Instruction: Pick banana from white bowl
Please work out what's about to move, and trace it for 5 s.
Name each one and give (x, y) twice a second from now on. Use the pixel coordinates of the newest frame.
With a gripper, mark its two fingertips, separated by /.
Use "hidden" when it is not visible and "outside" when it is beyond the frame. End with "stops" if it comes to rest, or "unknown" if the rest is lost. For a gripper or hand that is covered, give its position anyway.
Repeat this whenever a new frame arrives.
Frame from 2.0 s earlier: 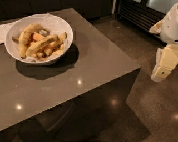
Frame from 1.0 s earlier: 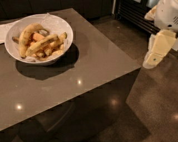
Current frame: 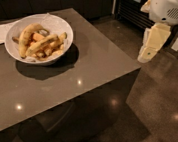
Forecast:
robot gripper: (142, 60)/(142, 10) (131, 49)/(131, 1) (132, 48)/(132, 0) (128, 42)/(129, 0) (127, 39)/(127, 0) (121, 35)/(122, 0) (115, 29)/(116, 0) (110, 27)/(110, 0) (105, 24)/(104, 0) (101, 23)/(100, 0) (101, 22)/(100, 0)

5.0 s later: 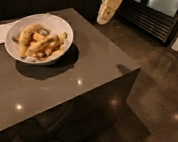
robot gripper: (101, 22)/(100, 0) (96, 19)/(94, 0) (93, 17)/(91, 0) (88, 13)/(84, 0) (76, 11)/(71, 0) (69, 13)/(62, 0) (67, 20)/(58, 0) (67, 26)/(55, 0) (68, 29)/(55, 3) (68, 31)/(54, 6) (66, 32)/(51, 9)

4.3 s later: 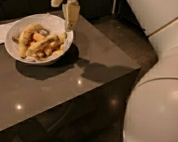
robot gripper: (69, 30)/(55, 5) (67, 32)/(52, 8) (65, 34)/(50, 11) (63, 35)/(47, 14) (62, 37)/(46, 17) (61, 39)/(45, 19) (59, 40)/(44, 21) (57, 41)/(43, 24) (55, 42)/(44, 29) (56, 44)/(45, 31) (57, 46)/(45, 33)

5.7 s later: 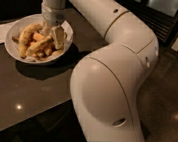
yellow banana with brown streaks: (41, 44) (41, 45) (40, 45) (40, 45) (43, 43) (46, 40) (49, 39) (51, 35) (58, 30) (62, 26) (62, 21)
robot gripper: (58, 48)/(46, 36) (58, 49)/(47, 37) (55, 46)/(48, 38) (55, 45)/(48, 38) (57, 43)/(51, 36) (59, 41)/(54, 34) (62, 41)/(56, 33) (62, 37)/(57, 28) (68, 33)/(63, 23) (72, 30)/(67, 19) (72, 25)/(67, 14)

